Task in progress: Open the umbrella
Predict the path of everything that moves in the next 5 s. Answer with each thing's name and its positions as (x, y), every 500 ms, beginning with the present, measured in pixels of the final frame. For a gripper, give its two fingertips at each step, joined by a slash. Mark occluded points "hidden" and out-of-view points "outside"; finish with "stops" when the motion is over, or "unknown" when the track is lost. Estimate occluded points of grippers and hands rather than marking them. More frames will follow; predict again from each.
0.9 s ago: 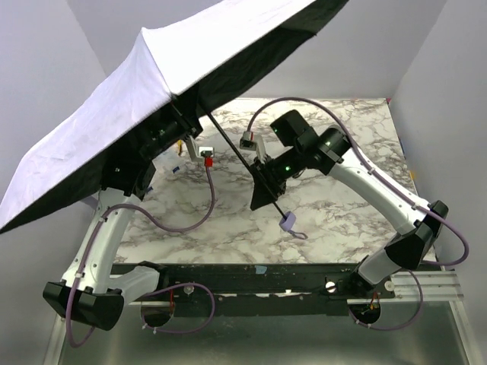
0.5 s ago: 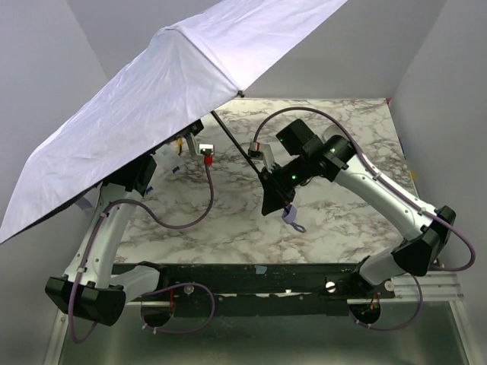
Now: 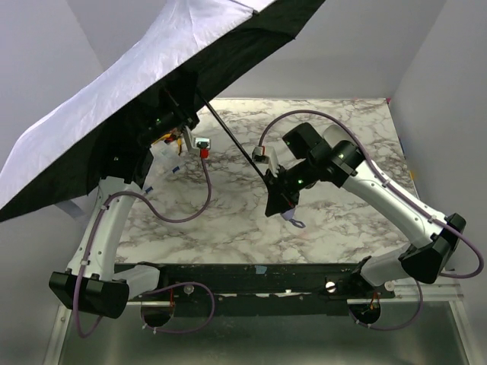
lavender umbrella with black lining: (152, 88) (156, 85) (158, 82) (156, 81) (152, 81) (154, 73) (278, 11) (311, 52) (301, 73) (278, 97) (277, 97)
robot's left gripper: (193, 72)/(193, 74) (196, 69)/(195, 71) (192, 58)/(192, 61) (195, 50)/(194, 53) (186, 42)/(185, 47) (210, 77)/(207, 84) (216, 112)/(213, 125) (175, 119)/(190, 142) (157, 160)/(182, 174) (152, 184)/(179, 194) (122, 189)/(155, 195)
robot's right gripper: (267, 215)/(267, 213) (268, 213)/(268, 212) (268, 208)/(268, 207) (268, 201)/(269, 200) (264, 205)/(264, 204) (260, 198)/(260, 197) (267, 159)/(268, 158) (294, 175)/(295, 175) (297, 191)/(300, 190) (293, 190)/(312, 182) (316, 190)/(341, 174)

